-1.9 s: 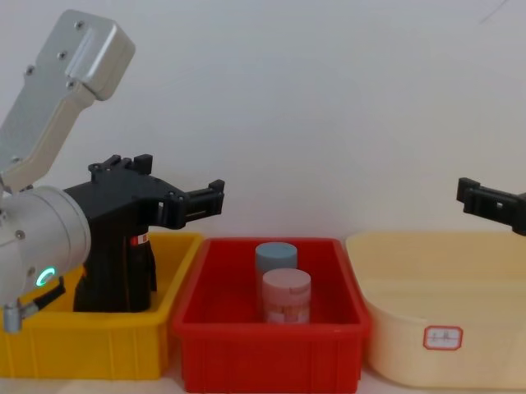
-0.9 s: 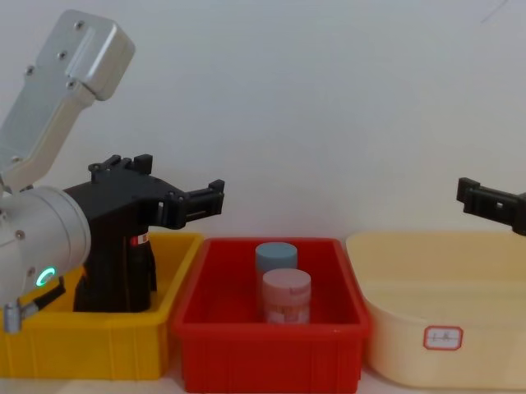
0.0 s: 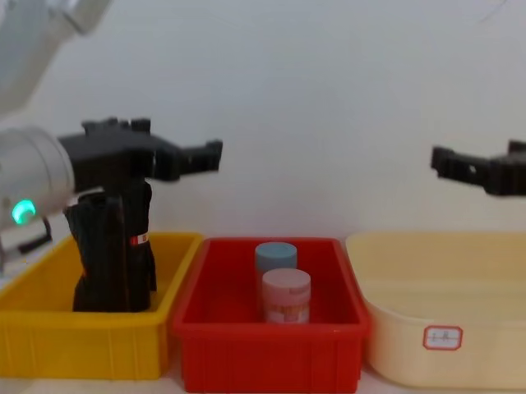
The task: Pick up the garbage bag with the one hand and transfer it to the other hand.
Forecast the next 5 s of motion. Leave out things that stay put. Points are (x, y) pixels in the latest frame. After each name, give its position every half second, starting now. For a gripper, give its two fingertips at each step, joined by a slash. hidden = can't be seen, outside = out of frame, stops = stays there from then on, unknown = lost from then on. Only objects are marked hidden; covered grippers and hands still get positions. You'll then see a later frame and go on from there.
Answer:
robot's left gripper: (152, 128)/(220, 154) (76, 71)/(145, 88) outside/(38, 148) outside/(26, 173) (21, 179)/(76, 193) (54, 206)/(106, 220) (72, 223)/(123, 236) (92, 230)/(143, 242) (105, 228)/(156, 240) (109, 231)/(160, 243) (107, 238)/(158, 250)
robot's right gripper: (434, 151)/(507, 143) (384, 84)/(458, 84) (308, 119)/(378, 117) (264, 164)/(330, 160) (238, 203)/(304, 199) (220, 231)/(285, 225) (228, 245)/(292, 237) (235, 258)/(296, 249) (240, 265)/(300, 254) (240, 277)/(299, 265) (240, 284)/(299, 270)

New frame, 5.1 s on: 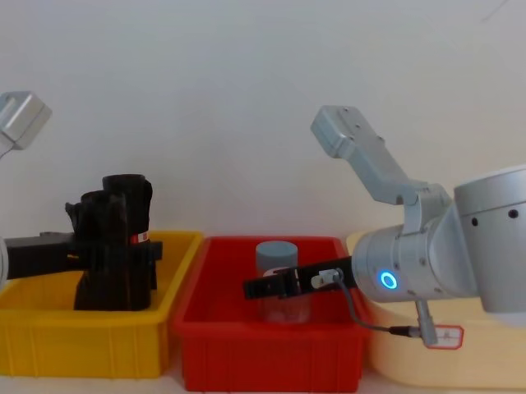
black garbage bag roll: (104, 269) (108, 270) (112, 272) (112, 272) (113, 265) (123, 219) (171, 137) (259, 134) (328, 157) (366, 173) (372, 174)
pink-lidded toothpick jar: (287, 309) (286, 309) (286, 309) (286, 309) (286, 303) (298, 263) (356, 186) (461, 155) (511, 190) (524, 225) (508, 273)
robot's left gripper: (107, 239)/(158, 251) (112, 242)/(153, 251) (119, 244)/(144, 250) (120, 245)/(142, 250) (120, 245)/(142, 250) (127, 189)/(149, 192) (176, 103)/(197, 104) (266, 102)/(285, 102) (340, 141)/(359, 141) (373, 149)/(392, 149) (379, 150)/(398, 150)
robot's right gripper: (241, 285)/(299, 271) (247, 285)/(294, 274) (251, 284)/(290, 275) (251, 284)/(290, 275) (251, 285)/(290, 275) (259, 234)/(299, 226) (322, 145)/(363, 140) (430, 115)/(476, 108) (510, 167)/outside (516, 189)/outside (504, 192)/outside

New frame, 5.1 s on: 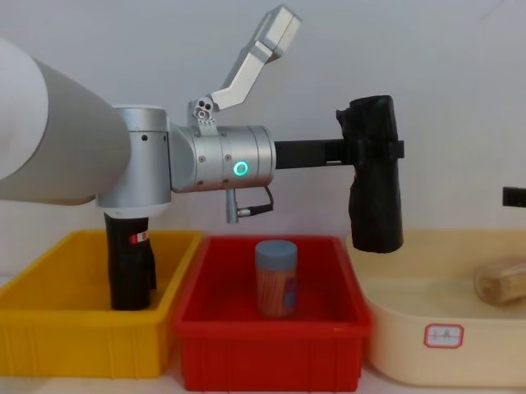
robot's right gripper: (503, 192)/outside (476, 194)/outside (429, 209)/(487, 203) (393, 222)/(448, 212) (373, 216)/(427, 205) (356, 210)/(408, 197) (345, 203)/(396, 192) (333, 201)/(383, 191) (330, 199)/(375, 191) (337, 198)/(365, 193) (335, 198)/(364, 193)

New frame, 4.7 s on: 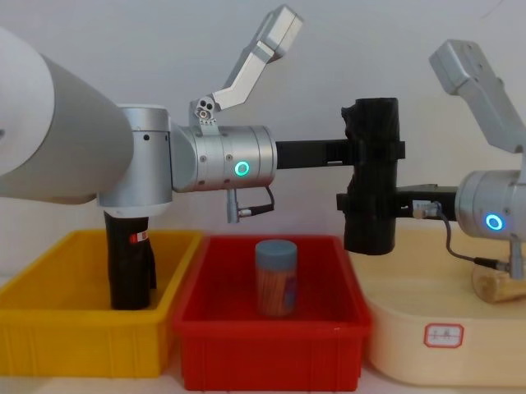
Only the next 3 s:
black garbage bag roll: (372, 176) (371, 176) (383, 172) (429, 165) (504, 148) (524, 245) (524, 292)
robot's left gripper: (381, 151)/(400, 151) (376, 151)/(408, 151) (368, 151)/(415, 151) stops
robot's right gripper: (336, 198)/(365, 193) (335, 198)/(364, 193) (344, 194)/(373, 189) (390, 186)/(420, 183) (469, 167)/(504, 166) (522, 147)/outside outside

